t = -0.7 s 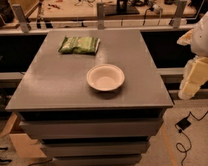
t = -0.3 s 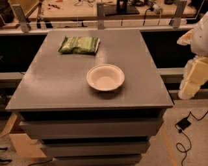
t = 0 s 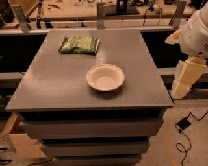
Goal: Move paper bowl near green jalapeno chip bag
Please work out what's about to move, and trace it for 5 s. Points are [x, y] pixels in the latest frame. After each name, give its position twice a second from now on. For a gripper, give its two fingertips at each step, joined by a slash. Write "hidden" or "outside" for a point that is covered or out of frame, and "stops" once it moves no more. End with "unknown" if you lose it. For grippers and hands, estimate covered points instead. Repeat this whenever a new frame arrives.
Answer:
robot gripper: [166, 41]/[176, 97] [136, 48]/[159, 101] [120, 53]/[149, 103] [110, 57]/[140, 106] [100, 62]/[132, 108] [100, 66]/[129, 108] [100, 70]/[126, 107] [101, 75]/[121, 104] [103, 81]/[114, 97] [105, 84]/[109, 92] [108, 81]/[112, 87]

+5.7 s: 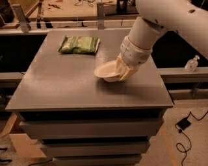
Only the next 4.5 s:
white paper bowl: [112, 71] [114, 60] [114, 46] [107, 40] [95, 41] [94, 41] [94, 42] [95, 42] [97, 42] [98, 42]
robot gripper: [116, 73]/[119, 80] [118, 62]/[122, 69] [119, 50]/[122, 55] [111, 44]/[114, 50] [98, 45]/[101, 50] [97, 45]/[101, 50] [97, 45]/[100, 51] [94, 44]/[100, 55] [91, 38]/[105, 60] [89, 31]/[109, 64]

